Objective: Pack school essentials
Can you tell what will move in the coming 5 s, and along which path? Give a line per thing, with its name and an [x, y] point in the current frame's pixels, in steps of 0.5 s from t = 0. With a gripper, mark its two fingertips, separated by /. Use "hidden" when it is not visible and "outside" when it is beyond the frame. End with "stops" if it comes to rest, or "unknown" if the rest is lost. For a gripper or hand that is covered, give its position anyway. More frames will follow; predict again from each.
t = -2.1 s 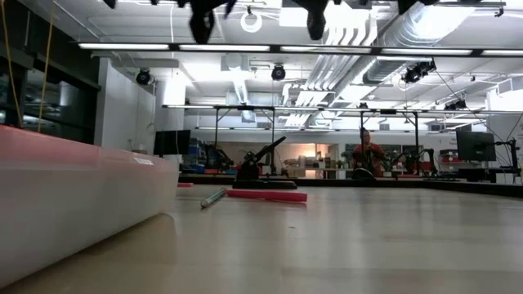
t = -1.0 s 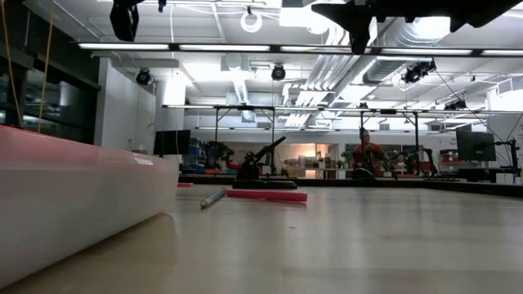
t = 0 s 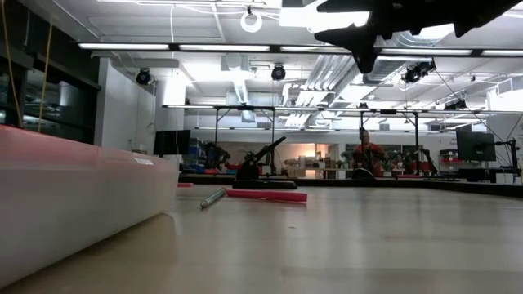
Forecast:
blue pen: hidden [59, 81] [65, 96] hidden hidden hidden hidden hidden hidden hidden hidden
translucent plastic pencil box: [83, 196] [87, 197] [95, 198] stops
robot's left gripper: outside [32, 49]/[40, 40] [104, 95]/[110, 88] [95, 103]/[119, 79] [92, 36]/[124, 0] outside outside outside outside outside outside
robot's right gripper: [316, 13]/[314, 37] [316, 16]/[314, 40] [316, 17]/[315, 41] [316, 17]/[315, 41] [316, 17]/[315, 41] outside/[312, 26] outside/[310, 11] outside outside [268, 55]/[276, 70] [248, 150]/[263, 155]

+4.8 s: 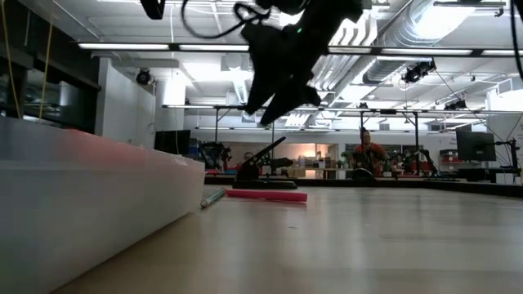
pink highlighter pen: [266, 195] [266, 195] [266, 195] [266, 195] [270, 195] [311, 188] [346, 140] [311, 70] [294, 28] [276, 3] [243, 3]
robot's right gripper: [250, 114]/[263, 124] [254, 173]/[270, 176] [252, 183]/[269, 187] [253, 189]/[265, 190] [260, 198]/[269, 198] [308, 194]/[309, 193] [362, 164]/[362, 165] [285, 30]/[286, 31] outside outside outside

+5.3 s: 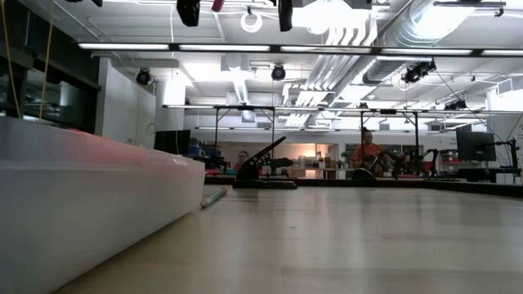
pink highlighter pen: [218, 3] [219, 4] [220, 4] [220, 4] [192, 5] [168, 3] [158, 1] [139, 1] [105, 7] [51, 42] [51, 101]
robot's left gripper: outside outside outside outside outside outside outside outside outside [80, 39]/[85, 33] [96, 105]/[103, 99]
robot's right gripper: outside outside outside outside outside outside outside outside outside/[302, 3] outside/[303, 15] outside/[303, 17]

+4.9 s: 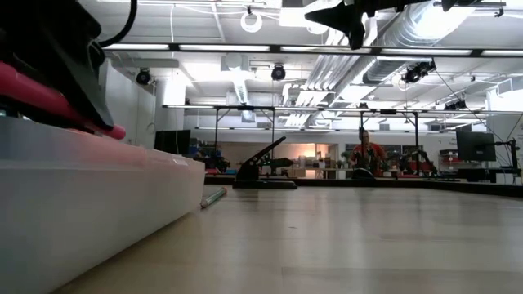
robot's left gripper: [88, 101]/[94, 96] [92, 109]/[109, 94] [53, 100]/[81, 77] outside outside outside outside [210, 69]/[218, 59] [212, 154]/[223, 146] [213, 157]/[225, 153] [208, 158]/[221, 155]
robot's right gripper: outside/[303, 17] outside/[303, 17] outside/[303, 17] outside/[302, 11] outside/[302, 5] outside outside outside outside outside outside

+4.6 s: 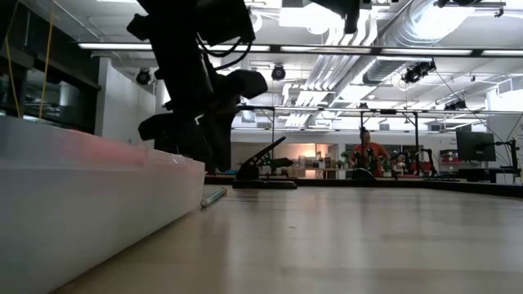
green pencil with eraser: [213, 198] [213, 198] [211, 197] [207, 196] [206, 195] [203, 153] [197, 77] [186, 7] [169, 3] [168, 3] hidden
robot's left gripper: [213, 156]/[225, 152] [213, 157]/[226, 153] [209, 177]/[222, 175] [209, 181]/[218, 179] [213, 181]/[214, 181] [226, 145]/[226, 145] [225, 51]/[225, 51] outside outside outside outside
robot's right gripper: outside outside outside outside outside outside outside outside outside outside outside/[302, 8]

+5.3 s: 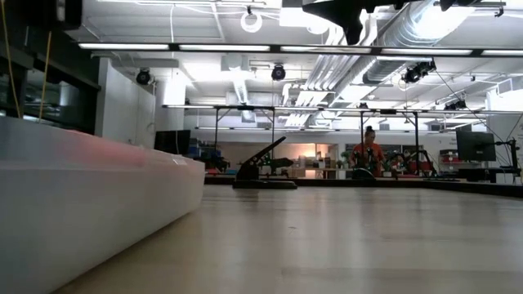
green pencil with eraser: hidden [67, 51] [67, 100] [68, 115] [69, 130] [69, 135] hidden hidden hidden hidden hidden
robot's left gripper: outside [73, 16]/[73, 16] [101, 82]/[101, 82] [76, 110]/[76, 110] [104, 111]/[104, 111] [96, 116]/[101, 112] [84, 118]/[102, 107] outside outside outside outside

